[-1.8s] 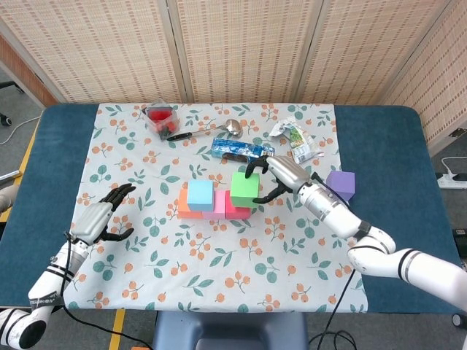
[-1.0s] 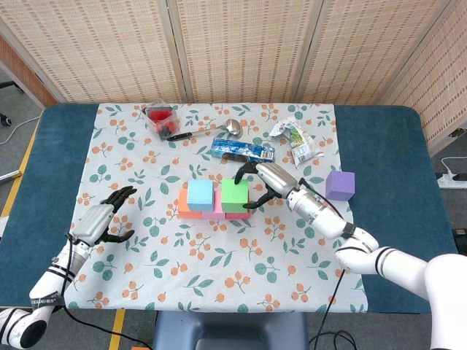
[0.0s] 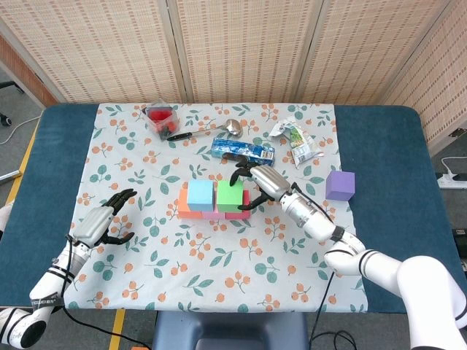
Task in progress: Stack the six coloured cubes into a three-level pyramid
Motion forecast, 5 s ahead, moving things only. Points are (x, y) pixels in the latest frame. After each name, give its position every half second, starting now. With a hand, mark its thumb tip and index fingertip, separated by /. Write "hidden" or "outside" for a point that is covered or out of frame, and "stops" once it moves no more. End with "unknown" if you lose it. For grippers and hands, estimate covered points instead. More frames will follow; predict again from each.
right robot hand: (238, 208)/(231, 185) (240, 208)/(229, 182) (241, 209)/(231, 178) (240, 211)/(229, 177) (236, 209)/(224, 176) (236, 211)/(223, 180) (235, 209)/(222, 178) stops

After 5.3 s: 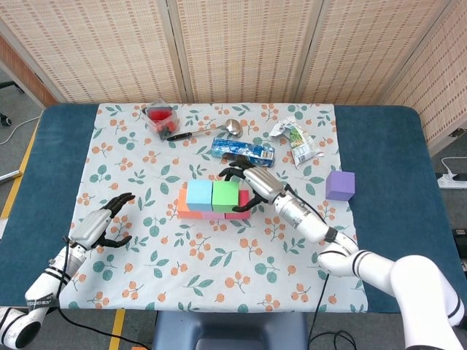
purple cube: (340, 185) (340, 185) (340, 185) (340, 185) (340, 185) (340, 185) (340, 185) (340, 185) (337, 182) (316, 182) (269, 182)
left robot hand: (131, 236)/(135, 196) (131, 237)/(136, 197) (132, 237)/(136, 197) (132, 237)/(136, 197) (127, 236)/(133, 197) (135, 241)/(143, 201) (135, 241)/(139, 200) (134, 241)/(136, 200) (131, 241)/(133, 199) (127, 241)/(129, 199) (124, 239)/(124, 197)
right robot hand: (232, 209)/(219, 176) (231, 209)/(217, 176) (231, 209)/(217, 174) (233, 211)/(221, 174) (249, 205)/(239, 156) (290, 198)/(279, 149) (339, 201)/(336, 153) (346, 201)/(343, 160) (340, 195)/(337, 163) (319, 192)/(314, 165) (274, 194)/(266, 163)

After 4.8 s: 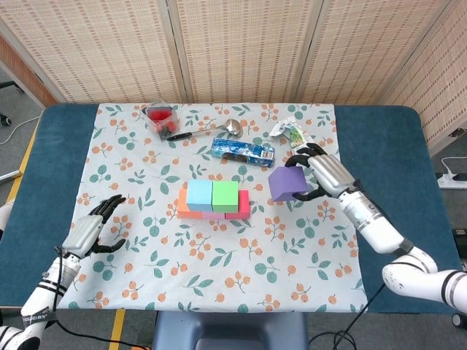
purple cube: (287, 184) (242, 179) (214, 183) stops
right robot hand: (293, 195)/(285, 166) (246, 191)/(237, 160) (217, 195)/(208, 164) (216, 198)/(208, 168) (213, 198)/(205, 166) (211, 203)/(195, 154) (211, 203)/(188, 158) (215, 200)/(192, 163) (214, 199)/(195, 168) (214, 198)/(198, 167) (214, 198)/(199, 166)

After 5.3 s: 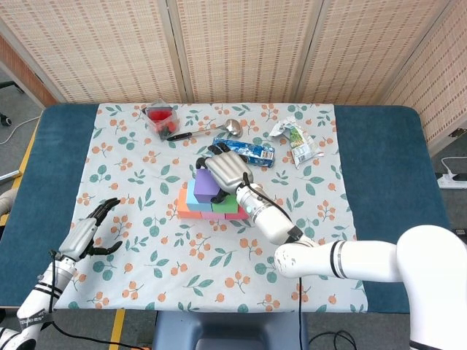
left robot hand: (121, 241)/(120, 201) (122, 242)/(120, 201) (122, 243)/(120, 201) (122, 242)/(121, 201) (124, 242)/(123, 200) (135, 238)/(138, 198) (145, 237)/(149, 198) (156, 233)/(161, 194) (168, 236)/(176, 198) (174, 238)/(184, 200) (176, 239)/(185, 201)
right robot hand: (212, 201)/(198, 168) (211, 201)/(198, 168) (211, 201)/(198, 168) (212, 202)/(193, 157) (214, 201)/(194, 152) (255, 196)/(245, 145) (269, 200)/(261, 154) (251, 196)/(244, 152) (242, 193)/(236, 149) (238, 192)/(231, 148) (238, 192)/(232, 149)

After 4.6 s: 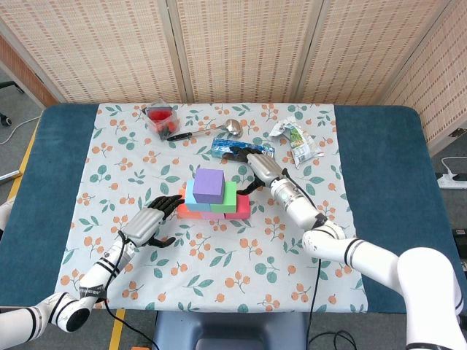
left robot hand: (175, 238)/(185, 201) (177, 239)/(185, 201) (178, 238)/(187, 201) (175, 238)/(185, 201) (158, 239)/(165, 201) (162, 241)/(170, 204) (168, 241)/(177, 205) (170, 241)/(178, 204) (170, 242)/(177, 205) (163, 241)/(171, 204) (105, 230)/(101, 189)
right robot hand: (237, 192)/(230, 148) (239, 192)/(232, 149) (239, 195)/(231, 151) (239, 196)/(226, 154) (257, 199)/(246, 157) (254, 204)/(243, 163) (250, 205)/(239, 164) (249, 206)/(237, 164) (248, 206)/(237, 164) (252, 206)/(241, 164) (298, 200)/(292, 149)

